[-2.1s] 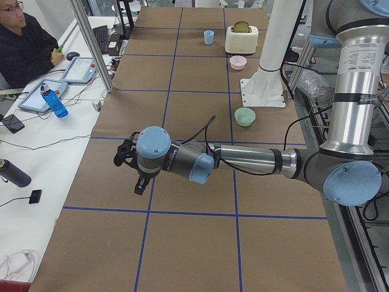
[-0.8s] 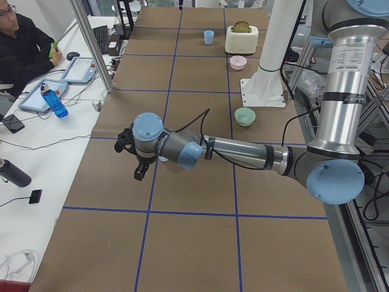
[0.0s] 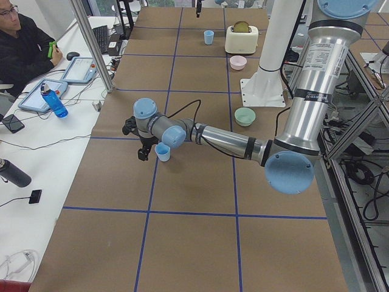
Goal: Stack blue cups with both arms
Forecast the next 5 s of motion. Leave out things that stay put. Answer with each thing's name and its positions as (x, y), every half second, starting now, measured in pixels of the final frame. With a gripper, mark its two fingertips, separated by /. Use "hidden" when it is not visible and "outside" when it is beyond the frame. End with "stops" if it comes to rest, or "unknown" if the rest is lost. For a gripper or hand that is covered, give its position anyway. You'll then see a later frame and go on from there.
light blue cup: (163, 153) (163, 153) (163, 153) (163, 153) (163, 153) (163, 153) (163, 148) (163, 144) (163, 140) (163, 133) (162, 124)
robot's left gripper: (146, 160)/(156, 145) (147, 162)/(156, 147) (149, 160)/(158, 146) (150, 163)/(160, 149) (152, 163)/(161, 150) (154, 162)/(160, 153) (158, 157)/(158, 156) (159, 149)/(159, 148) (159, 145)/(159, 145) (158, 137)/(159, 137) (156, 127)/(157, 126)
robot's right gripper: (197, 17)/(197, 14) (202, 19)/(201, 16) (205, 22)/(204, 19) (208, 24)/(207, 21) (209, 24)/(208, 21) (211, 24)/(210, 21) (212, 24)/(211, 21) (210, 26)/(209, 23) (207, 30)/(206, 26) stops

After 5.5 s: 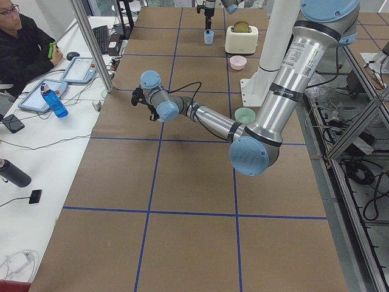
light blue cup: (162, 114) (163, 108) (164, 103) (168, 95) (175, 88) (185, 86) (193, 85) (196, 85) stops
light blue cup: (208, 37) (208, 37) (208, 37) (206, 36) (202, 32) (193, 28) (185, 24) (183, 22) (183, 22) (182, 24) (181, 27)
robot's left gripper: (158, 119)/(158, 118) (158, 112)/(158, 111) (160, 107)/(160, 107) (163, 100)/(163, 100) (173, 92)/(173, 91) (185, 88)/(185, 87) (192, 88)/(192, 88) (196, 89)/(196, 89) (196, 89)/(196, 89) (196, 91)/(197, 82) (185, 95)/(188, 82)
robot's right gripper: (207, 33)/(206, 29) (207, 33)/(206, 31) (207, 33)/(207, 33) (206, 32)/(206, 32) (202, 29)/(202, 29) (193, 25)/(193, 25) (185, 20)/(185, 20) (183, 19)/(183, 19) (183, 18)/(183, 18) (181, 15)/(182, 15) (180, 19)/(181, 18)

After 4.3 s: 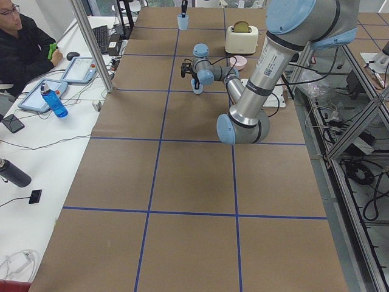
light blue cup: (183, 22) (182, 26) (181, 30) (185, 39) (189, 47) (191, 56) (191, 63) (194, 67) (196, 71) (198, 74) (199, 76)
robot's left gripper: (196, 89)/(196, 86) (192, 92)/(193, 80) (176, 101)/(180, 89) (164, 115)/(170, 102) (157, 126)/(165, 112) (155, 133)/(163, 119) (152, 141)/(161, 127) (149, 149)/(158, 134) (145, 155)/(156, 139) stops
robot's right gripper: (182, 17)/(183, 17) (180, 15)/(181, 15) (182, 26)/(182, 26) (186, 37)/(186, 37) (191, 46)/(191, 46) (191, 53)/(191, 53) (193, 61)/(193, 60) (197, 67)/(197, 67) (199, 69)/(199, 69) stops

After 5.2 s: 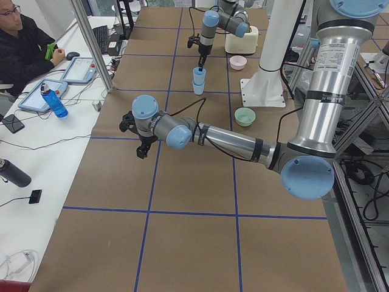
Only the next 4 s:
light blue cup: (199, 76) (198, 79) (199, 82) stops
robot's left gripper: (145, 156)/(155, 140) (145, 157)/(155, 140) (145, 158)/(155, 141) (140, 167)/(151, 150) (135, 179)/(147, 161) stops
robot's right gripper: (200, 71)/(200, 71) (198, 71)/(199, 70) (195, 70)/(197, 64) (181, 52)/(184, 45) (172, 29)/(173, 23) (172, 8)/(172, 2) (178, 2)/outside (179, 4)/outside (178, 6)/(177, 1)

